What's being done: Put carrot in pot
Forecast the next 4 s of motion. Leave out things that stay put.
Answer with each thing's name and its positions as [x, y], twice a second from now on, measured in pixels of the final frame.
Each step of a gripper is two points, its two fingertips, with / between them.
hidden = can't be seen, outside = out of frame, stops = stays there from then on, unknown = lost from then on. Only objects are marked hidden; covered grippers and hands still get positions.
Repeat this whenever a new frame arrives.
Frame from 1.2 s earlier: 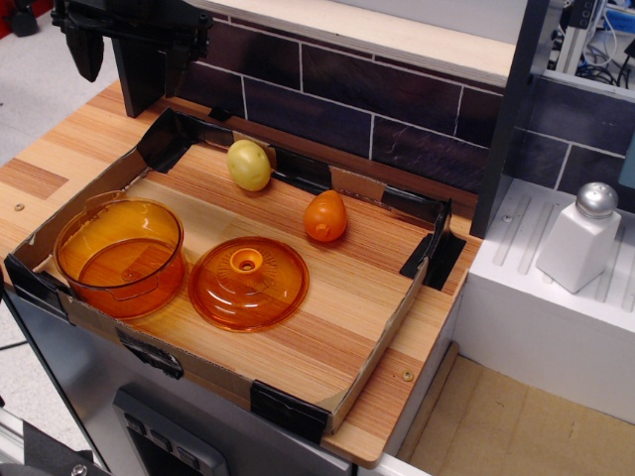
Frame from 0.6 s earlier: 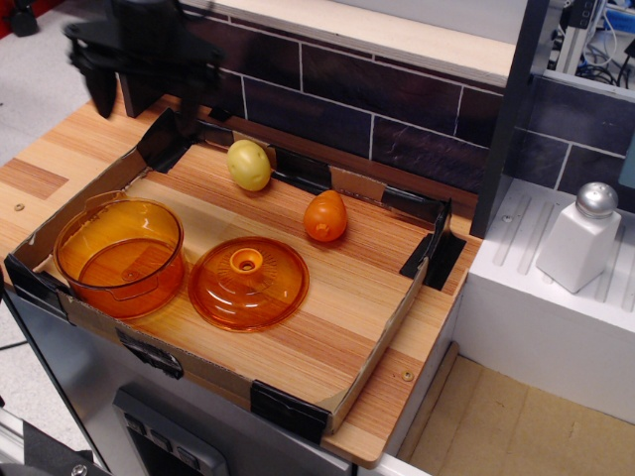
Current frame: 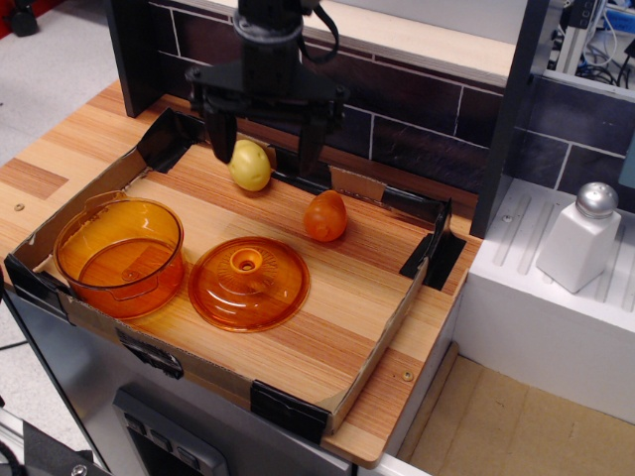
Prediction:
orange toy carrot: [325, 216] [325, 216] [324, 215] [323, 217] [295, 199] [221, 163] [119, 186] [110, 250] [114, 250]
black robot gripper: [224, 162]/[307, 172] [284, 212]/[363, 217] [280, 223]/[357, 228] [284, 231]/[351, 235] [263, 215]/[323, 217] [186, 181]/[252, 184] [86, 202]/[151, 210] [73, 197]/[157, 208] [76, 165]/[162, 172]

